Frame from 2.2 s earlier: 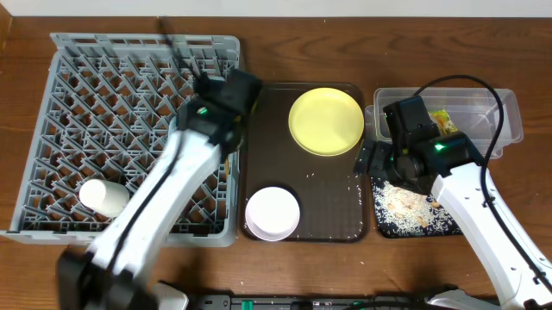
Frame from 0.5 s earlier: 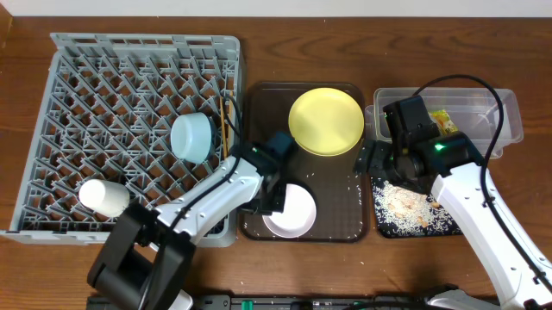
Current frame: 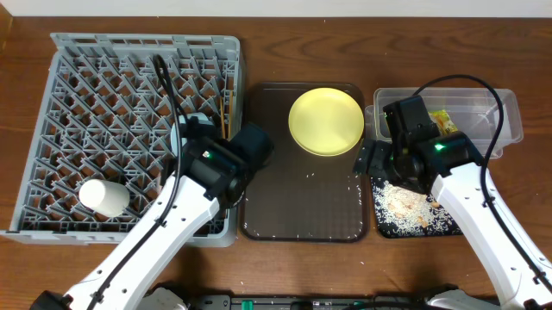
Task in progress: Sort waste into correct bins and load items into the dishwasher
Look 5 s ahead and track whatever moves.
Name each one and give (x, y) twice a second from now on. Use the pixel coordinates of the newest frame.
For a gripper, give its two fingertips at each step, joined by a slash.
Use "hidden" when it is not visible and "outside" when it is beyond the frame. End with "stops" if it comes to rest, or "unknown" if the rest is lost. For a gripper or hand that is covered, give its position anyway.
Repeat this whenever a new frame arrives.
pale pink bowl: hidden (151, 216) (149, 222) (153, 223) (157, 225) (153, 215) (146, 200) (136, 180) (138, 161) (147, 160) (150, 166)
robot's left gripper: (169, 172)/(171, 172) (157, 157)/(159, 156) (142, 181)/(159, 173) (94, 237)/(110, 217) (119, 247)/(132, 224) (132, 258)/(143, 240) (123, 226)/(124, 224) (96, 190)/(97, 189) (130, 157)/(132, 157) (134, 154)/(136, 154) (142, 162)/(144, 162)

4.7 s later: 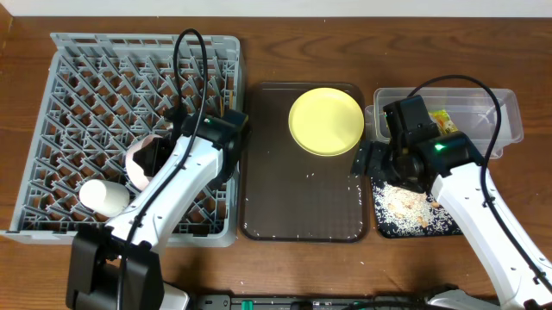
pale pink bowl: (147, 162) (152, 168) (147, 170) (147, 171) (149, 171) hidden hidden hidden hidden hidden (185, 193)
yellow plate: (326, 121) (326, 121) (326, 121) (326, 121) (326, 121) (326, 121) (326, 121) (326, 121) (321, 109) (312, 88) (286, 65)
robot's left gripper: (135, 156)/(137, 156) (140, 161)/(141, 162) (138, 162)/(140, 162) (135, 160)/(136, 160) (135, 163)/(136, 164) (149, 169)/(152, 170) (182, 183)/(205, 181) (261, 127)/(290, 121) (284, 144)/(299, 142) (293, 138)/(294, 137) (253, 70)/(253, 69)

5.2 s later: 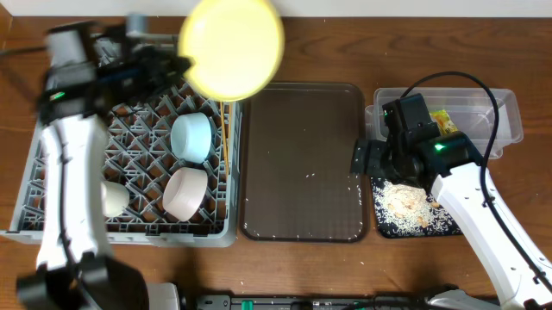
yellow plate: (231, 46) (124, 80) (111, 101) (124, 111) (125, 120) (118, 128) (111, 136) (110, 138) (110, 138) (109, 133) (107, 110)
robot's left gripper: (195, 64)/(195, 63) (85, 108)/(86, 107) (59, 128)/(60, 127) (78, 126)/(80, 125) (82, 102)/(83, 102) (70, 127)/(100, 114) (62, 162)/(65, 134) (79, 169)/(81, 145) (64, 174)/(68, 154) (80, 158)/(80, 156) (83, 137)/(83, 136)

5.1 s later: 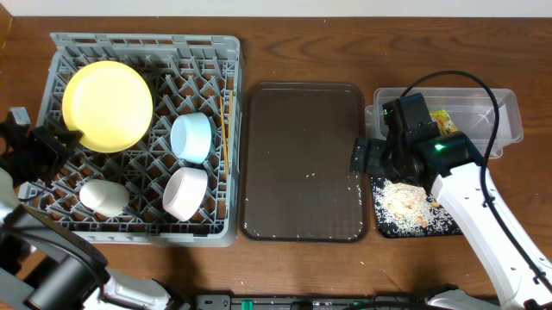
yellow plate: (107, 107) (107, 111) (118, 123) (115, 132) (113, 133) (115, 132) (120, 128) (134, 119) (122, 120) (108, 121) (106, 121)
robot's left gripper: (82, 135)/(83, 134) (71, 136)/(72, 135) (74, 131)/(75, 130) (72, 128)/(74, 127) (48, 170)/(59, 142) (82, 157)/(83, 147) (82, 165)/(85, 145) (109, 141)/(111, 137) (60, 140)/(60, 139) (62, 141)/(64, 140) (57, 136)/(58, 135)

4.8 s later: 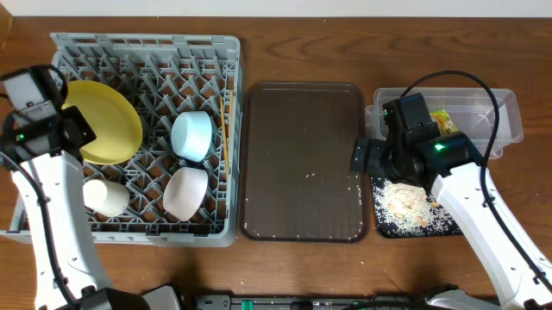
yellow plate: (100, 122) (119, 118) (130, 122) (138, 124) stops
robot's left gripper: (57, 140)/(59, 138) (73, 127)/(75, 126) (101, 117)/(111, 116) (139, 125)/(183, 119) (141, 155)/(191, 152) (141, 155)/(191, 152) (141, 155)/(192, 152) (141, 155)/(192, 152) (141, 155)/(192, 152) (141, 157)/(192, 154) (139, 144)/(188, 143)
robot's right gripper: (354, 159)/(396, 170) (354, 159)/(396, 170) (354, 159)/(396, 170) (353, 150)/(396, 158) (362, 145)/(408, 148) (364, 148)/(411, 150) (377, 158)/(422, 152) (406, 173)/(451, 174) stops

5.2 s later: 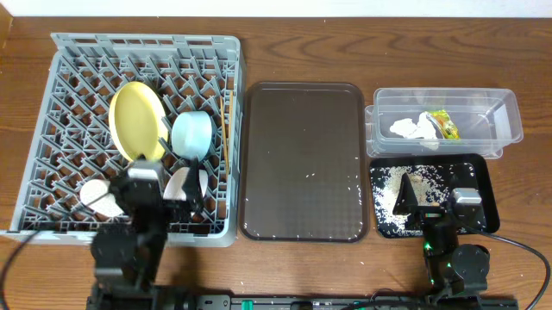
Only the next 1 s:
robot's left gripper: (147, 160)/(194, 160) (142, 175)/(186, 171) (149, 179)/(190, 175)

